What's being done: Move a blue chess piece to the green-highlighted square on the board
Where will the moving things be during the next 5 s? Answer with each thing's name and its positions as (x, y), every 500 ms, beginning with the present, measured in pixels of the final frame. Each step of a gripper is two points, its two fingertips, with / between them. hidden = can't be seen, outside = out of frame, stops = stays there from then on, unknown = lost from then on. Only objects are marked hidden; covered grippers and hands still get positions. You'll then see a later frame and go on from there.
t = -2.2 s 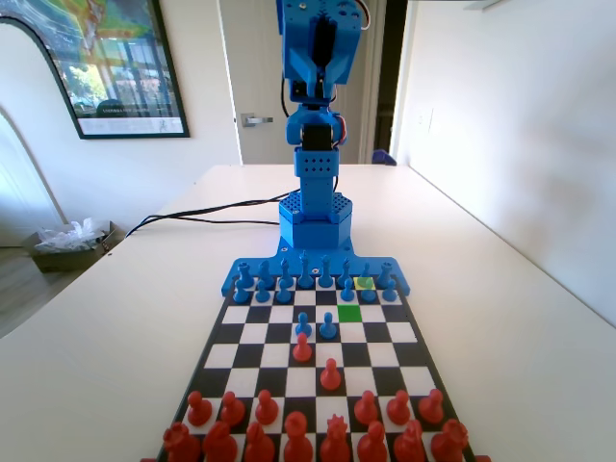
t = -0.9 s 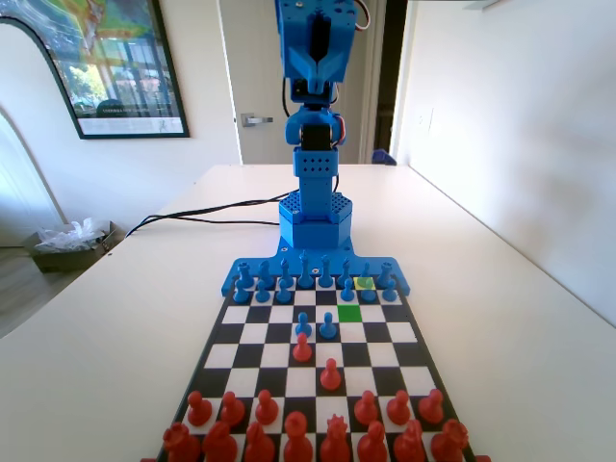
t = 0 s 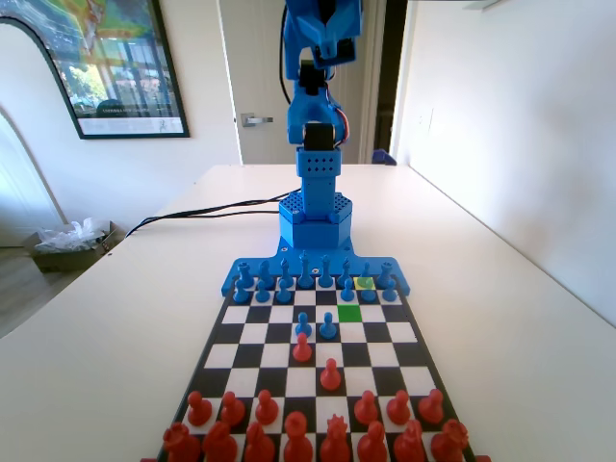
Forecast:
gripper: (327, 94)/(328, 94) (350, 149)/(351, 149) (361, 195)/(362, 195) (367, 226)/(368, 226) (362, 245)/(365, 245) (362, 260)/(368, 261) (356, 266)/(362, 267) (355, 271)/(362, 271) (356, 273)/(362, 274) (358, 277)/(366, 278) (358, 281)/(366, 281)

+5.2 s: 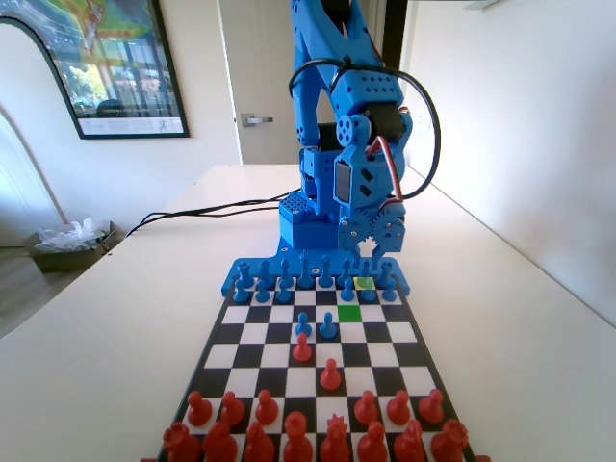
blue chess knight: (365, 276) (365, 276) (365, 276) (366, 274) (368, 273) (369, 265) (366, 262) (360, 270) (351, 292) (353, 299) (351, 304)
gripper: (357, 281)/(366, 282) (359, 283)/(366, 284) (359, 285)/(365, 285) (359, 286)/(361, 286) (361, 281)/(363, 282) (364, 269)/(366, 269) (367, 265)/(369, 265) (349, 286)/(352, 286) (348, 306)/(350, 307) (349, 312)/(352, 313) (346, 313)/(349, 314)

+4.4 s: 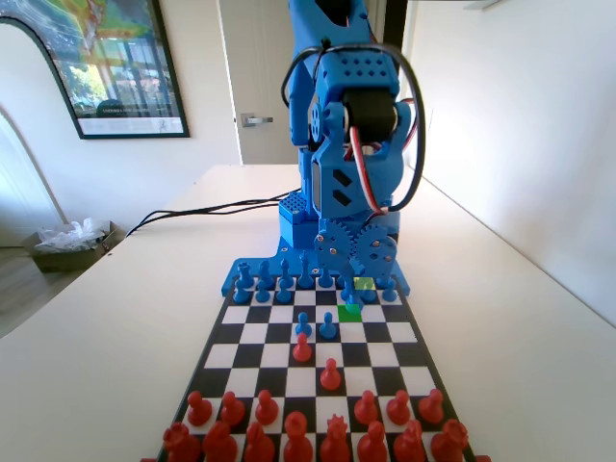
gripper: (350, 312)/(352, 313) (347, 313)/(349, 314) (342, 316)/(345, 317) (342, 316)/(345, 317) (342, 316)/(348, 318) (341, 313)/(354, 315) (354, 296)/(356, 297) (366, 222)/(367, 222) (343, 105)/(344, 105) (315, 135)/(316, 135) (314, 118)/(316, 118)

